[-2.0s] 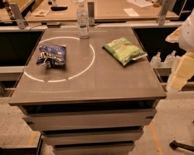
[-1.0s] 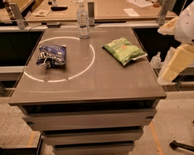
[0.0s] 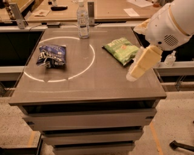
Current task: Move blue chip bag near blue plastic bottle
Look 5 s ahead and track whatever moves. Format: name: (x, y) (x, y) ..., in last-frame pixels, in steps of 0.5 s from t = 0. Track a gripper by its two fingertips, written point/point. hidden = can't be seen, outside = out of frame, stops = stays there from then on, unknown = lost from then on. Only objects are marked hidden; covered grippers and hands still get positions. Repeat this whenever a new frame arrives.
robot gripper: (129, 78)/(134, 30) (120, 76)/(127, 29) (111, 74)/(120, 28) (92, 70)/(102, 27) (75, 67)/(85, 29) (64, 71)/(71, 34) (52, 75)/(58, 39) (50, 75)/(57, 40) (54, 74)/(60, 41) (54, 76)/(62, 45) (50, 76)/(59, 48)

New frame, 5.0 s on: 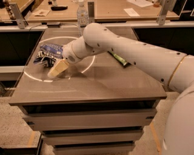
blue chip bag: (51, 55) (45, 55) (39, 56) (36, 57) (36, 57) (40, 56) (44, 55) (64, 44) (70, 41) (69, 39) (70, 37)
robot gripper: (50, 76)/(59, 48) (46, 73)/(57, 52) (47, 68)/(52, 58) (48, 64)/(50, 60) (48, 64)/(51, 60) (53, 62)/(55, 57) (59, 59)/(60, 55) (76, 43)/(78, 39) (81, 38)/(83, 34) (79, 36)/(82, 31) (80, 34)/(82, 29)

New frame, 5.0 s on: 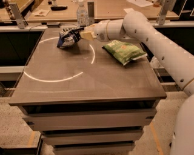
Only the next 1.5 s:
blue chip bag: (70, 37) (72, 36) (73, 35) (75, 34)
robot gripper: (80, 34)/(82, 29) (82, 32)/(84, 28) (83, 31)/(86, 27) (85, 30)/(88, 26)

